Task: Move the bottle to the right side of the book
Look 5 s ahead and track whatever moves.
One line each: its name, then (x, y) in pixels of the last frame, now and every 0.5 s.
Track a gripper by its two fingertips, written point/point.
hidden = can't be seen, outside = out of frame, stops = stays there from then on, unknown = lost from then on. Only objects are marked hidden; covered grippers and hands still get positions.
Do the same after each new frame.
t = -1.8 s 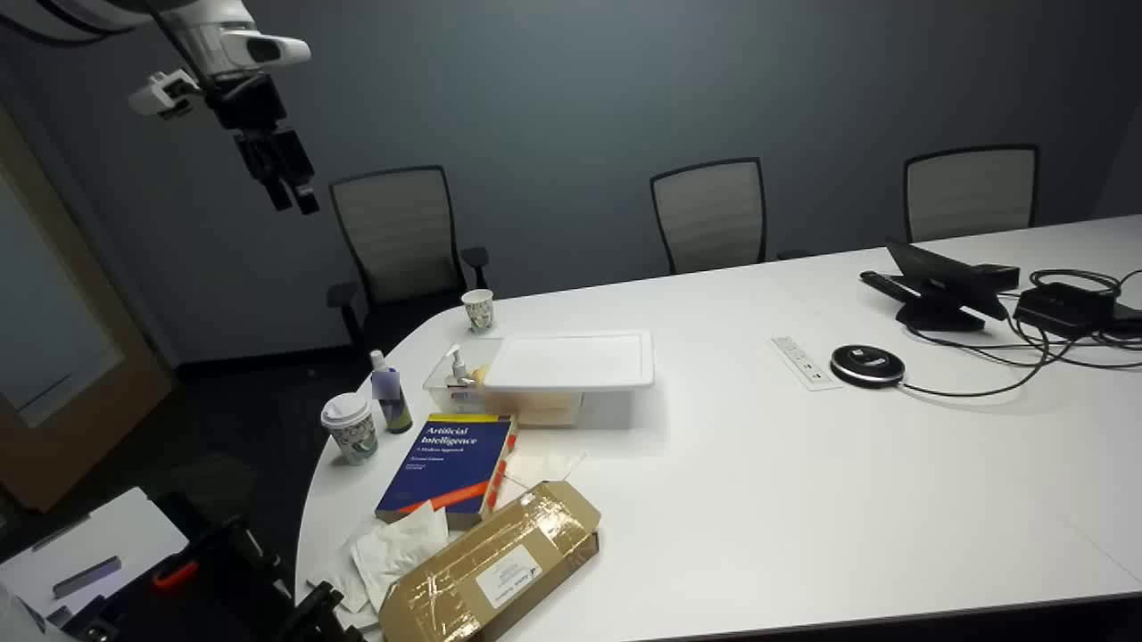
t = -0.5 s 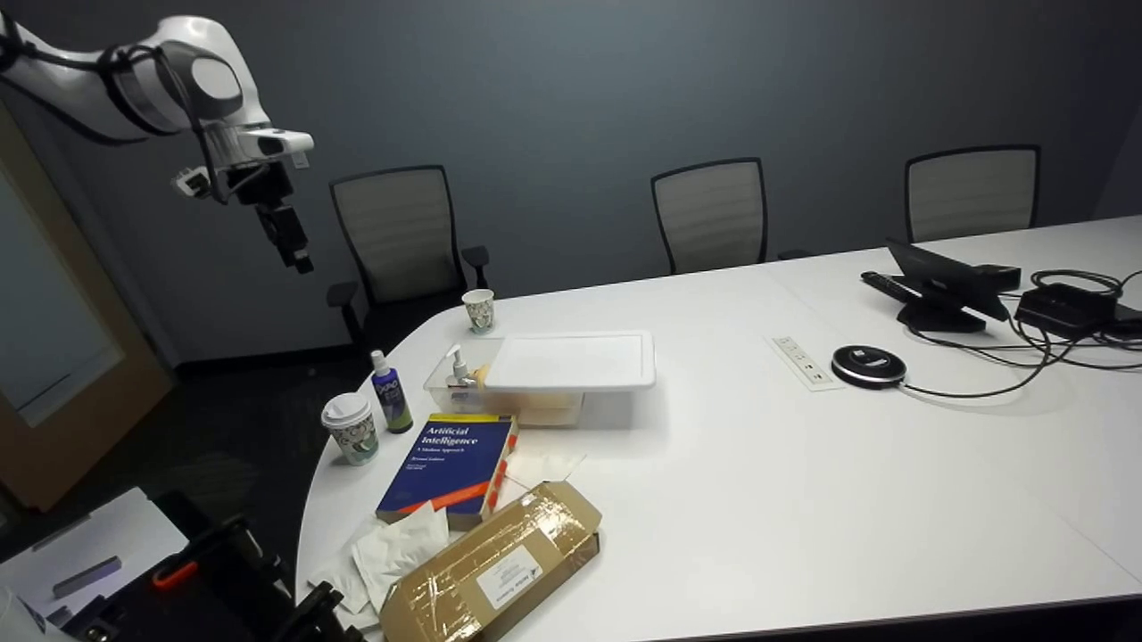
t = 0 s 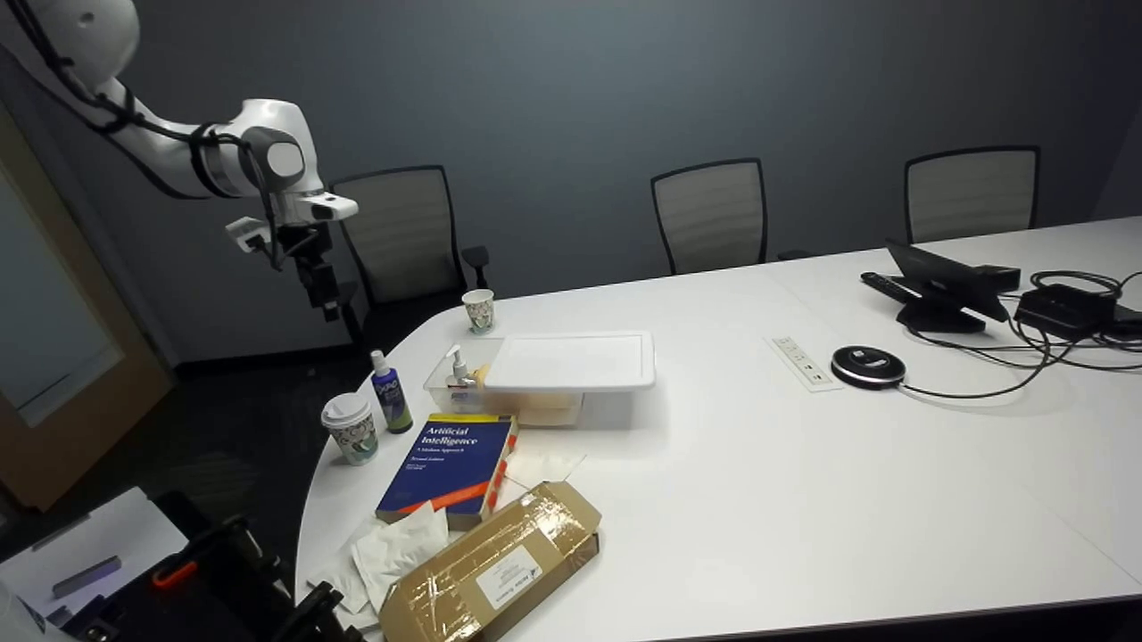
blue spray bottle: (391, 394) (391, 394) (391, 394) (391, 394) (391, 394) (391, 394) (391, 394) (391, 389) (401, 346) (411, 302) (441, 274)
gripper: (334, 319)/(320, 306) (356, 345)/(341, 331) (375, 360)/(358, 345) (376, 367)/(359, 352) (383, 367)/(366, 353) (386, 366)/(373, 355) (382, 366)/(377, 362) (383, 361)/(378, 357) (384, 320)/(379, 316) (392, 269)/(388, 265) (421, 228)/(419, 224)

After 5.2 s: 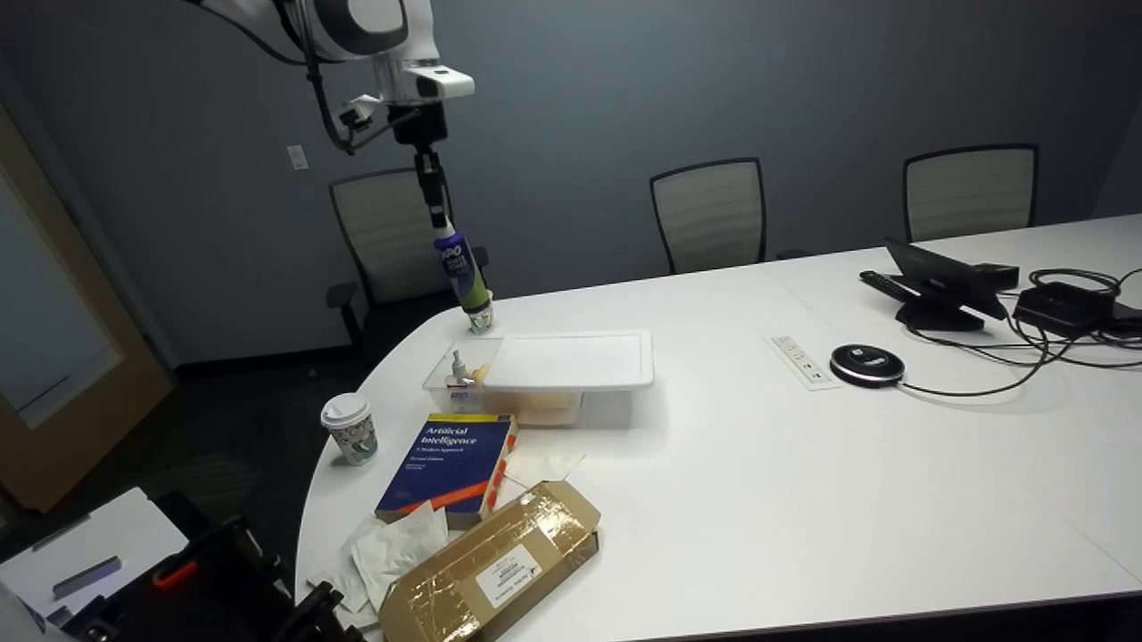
blue spray bottle: (460, 268) (502, 294) (529, 332) (546, 353) (545, 357) (554, 387) (584, 412) (600, 427) (603, 437) stops
gripper: (442, 226)/(441, 221) (487, 248)/(487, 242) (518, 288)/(518, 280) (532, 313)/(534, 305) (532, 314)/(534, 306) (543, 349)/(545, 341) (579, 374)/(579, 365) (598, 394)/(597, 384) (601, 406)/(600, 392) (601, 402)/(599, 372) (574, 376)/(575, 351)

